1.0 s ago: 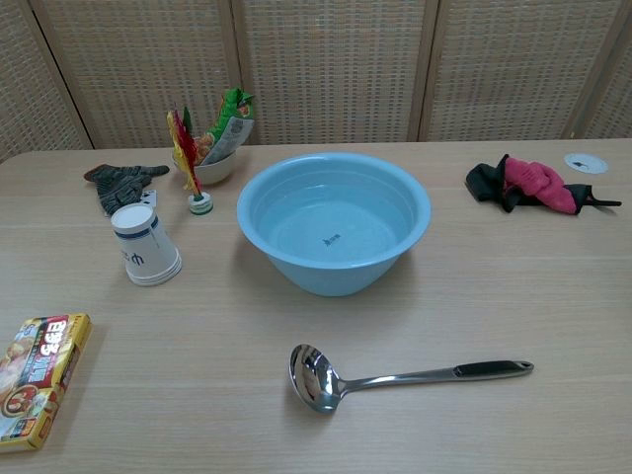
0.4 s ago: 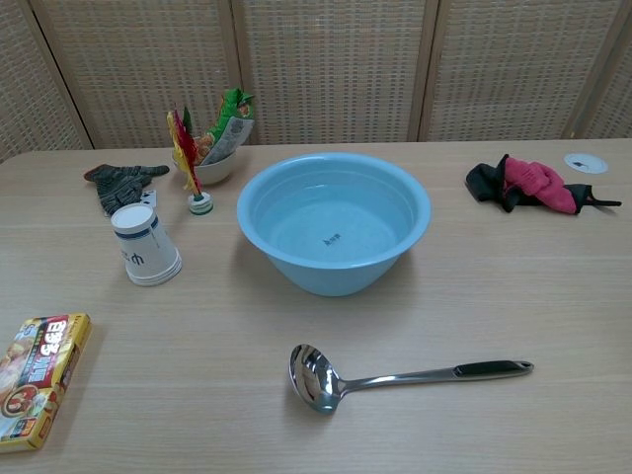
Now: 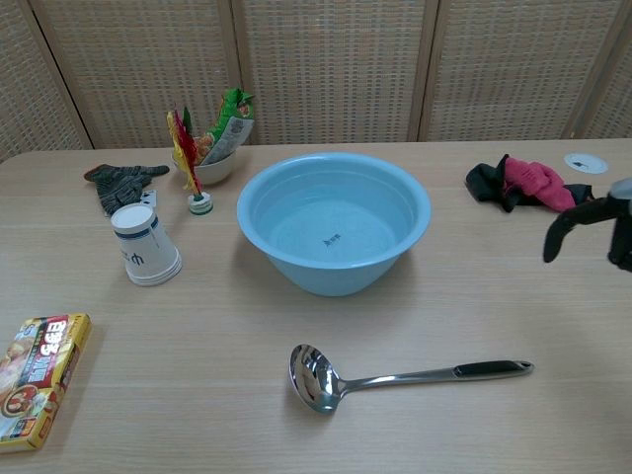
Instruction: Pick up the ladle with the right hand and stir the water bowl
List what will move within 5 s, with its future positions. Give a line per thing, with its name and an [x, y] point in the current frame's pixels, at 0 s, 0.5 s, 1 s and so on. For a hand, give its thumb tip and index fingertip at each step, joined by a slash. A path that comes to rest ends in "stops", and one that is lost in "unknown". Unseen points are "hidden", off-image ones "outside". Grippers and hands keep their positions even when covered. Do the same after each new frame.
steel ladle with black handle: [397, 378] [397, 378] [397, 378] [397, 378] [396, 378] [394, 379] [412, 379] [428, 335] [409, 235] [401, 170] [391, 185]
right robot hand: [628, 271]/[547, 260] [500, 362]/[459, 330] [471, 370]/[450, 346] [468, 380]/[450, 358] [469, 383]/[459, 368] [465, 378]/[458, 366] [496, 364]/[486, 351] [524, 318]/[512, 302] [501, 219]/[491, 204] [463, 156]/[456, 145] [445, 160]/[436, 148]

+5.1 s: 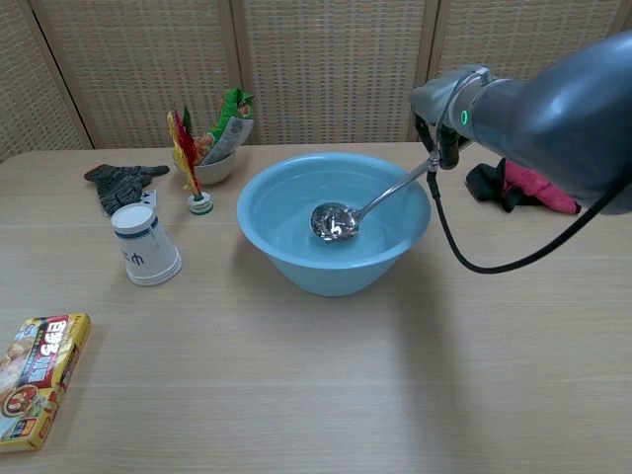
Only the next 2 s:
steel ladle with black handle: [389, 193] [385, 204] [385, 210] [401, 213] [407, 190]
right robot hand: [442, 164]/[433, 152] [441, 182]/[431, 172] [446, 196]/[436, 184] [454, 186]/[445, 176] [453, 166]/[447, 155]

